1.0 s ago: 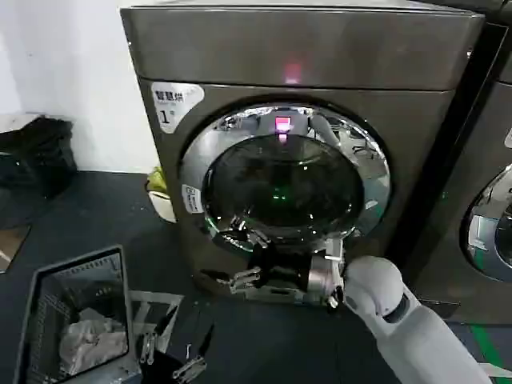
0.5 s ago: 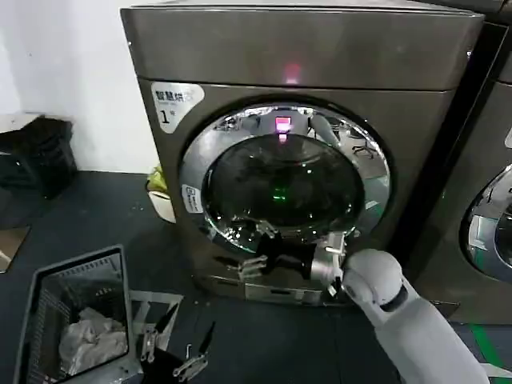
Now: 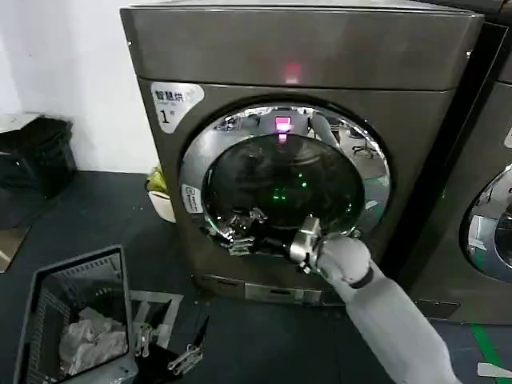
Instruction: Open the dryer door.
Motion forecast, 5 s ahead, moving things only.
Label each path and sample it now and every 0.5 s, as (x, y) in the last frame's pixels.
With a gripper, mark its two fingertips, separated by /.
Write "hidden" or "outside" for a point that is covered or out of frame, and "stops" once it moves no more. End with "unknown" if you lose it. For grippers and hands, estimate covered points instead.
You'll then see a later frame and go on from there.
round chrome-rimmed dryer door: (284, 180) (284, 180) (284, 180) (282, 188) (280, 199) (278, 210) (280, 224) (289, 244) (308, 261) (353, 271) (397, 282)
left gripper: (171, 299)/(209, 315) (169, 300)/(206, 315) (165, 299)/(202, 313) (145, 293)/(181, 304) (109, 276)/(143, 290) (98, 254)/(131, 262) (121, 238)/(146, 246) (152, 224)/(174, 237) (203, 227)/(222, 248) (261, 256)/(275, 289) (318, 286)/(329, 330)
right gripper: (230, 210)/(203, 233) (212, 207)/(190, 230) (207, 208)/(185, 229) (203, 221)/(183, 250) (205, 242)/(194, 280) (211, 261)/(204, 307) (221, 285)/(212, 336) (249, 308)/(244, 368) (290, 307)/(291, 362) outside outside

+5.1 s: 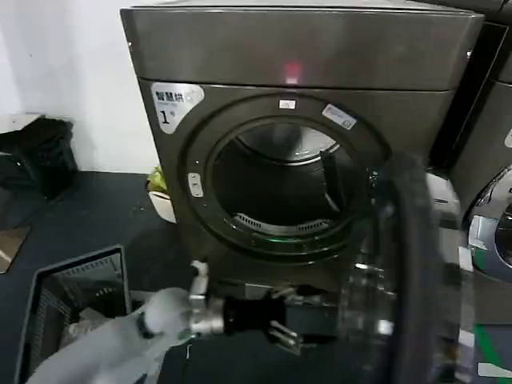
round chrome-rimmed dryer door: (406, 284) (462, 280) (478, 274) (486, 270) (491, 268) stops
left gripper: (330, 292)/(339, 338) (395, 290)/(406, 338) (424, 273)/(446, 315) (426, 244)/(450, 281) (377, 218)/(404, 252) (291, 230)/(313, 267) (198, 273)/(208, 312) (124, 292)/(121, 334) (91, 297)/(82, 339) (83, 298)/(72, 338) (75, 300)/(65, 341)

